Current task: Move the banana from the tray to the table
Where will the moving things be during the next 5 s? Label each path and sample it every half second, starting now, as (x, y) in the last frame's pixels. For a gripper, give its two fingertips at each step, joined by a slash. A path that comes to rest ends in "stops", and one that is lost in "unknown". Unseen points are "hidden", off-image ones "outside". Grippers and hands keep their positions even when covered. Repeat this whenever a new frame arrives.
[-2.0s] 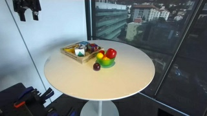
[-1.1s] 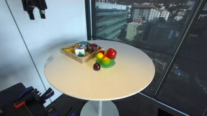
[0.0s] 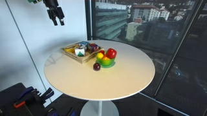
gripper: (63, 25)/(57, 26) (69, 29)/(63, 29) (70, 31)/(64, 30) (70, 31)/(63, 30) (71, 37)/(64, 36) (73, 41)/(66, 40) (74, 44)/(67, 42) (75, 46)/(68, 44) stops

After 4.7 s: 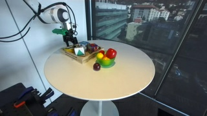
yellow banana: (71, 50) (71, 50) (71, 50) (71, 50) (71, 50) (71, 50) (71, 50) (71, 49) (72, 47) (72, 45) (71, 42)
gripper: (75, 48)/(69, 46) (75, 47)/(68, 45) (74, 46)/(68, 44) (75, 48)/(68, 47) (76, 49)/(70, 48) (77, 50)/(71, 48) (76, 50)/(70, 49) (75, 51)/(72, 51) (75, 50)/(72, 49) (75, 47)/(72, 46) (74, 44)/(71, 44)

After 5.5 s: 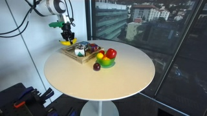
yellow banana: (68, 43) (65, 45) (64, 48) (64, 51) (63, 54) (60, 54) (60, 54) (61, 54) (62, 54) stops
gripper: (72, 44)/(69, 44) (69, 47)/(65, 46) (68, 50)/(65, 50) (68, 55)/(64, 54) (68, 56)/(64, 55) (65, 55)/(61, 55) (67, 55)/(61, 56) (68, 55)/(62, 56) stops

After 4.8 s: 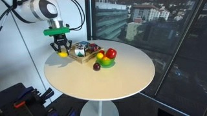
yellow banana: (63, 54) (65, 55) (68, 61) (67, 63) (66, 65) stops
gripper: (68, 55)/(63, 56) (69, 56)/(64, 58) (72, 56)/(62, 59) (73, 56)/(61, 59) (73, 56)/(61, 59) (73, 55)/(60, 57) (72, 56)/(60, 56) (70, 54)/(59, 53) (68, 50)/(58, 49) (66, 46)/(56, 45) (63, 42)/(53, 41)

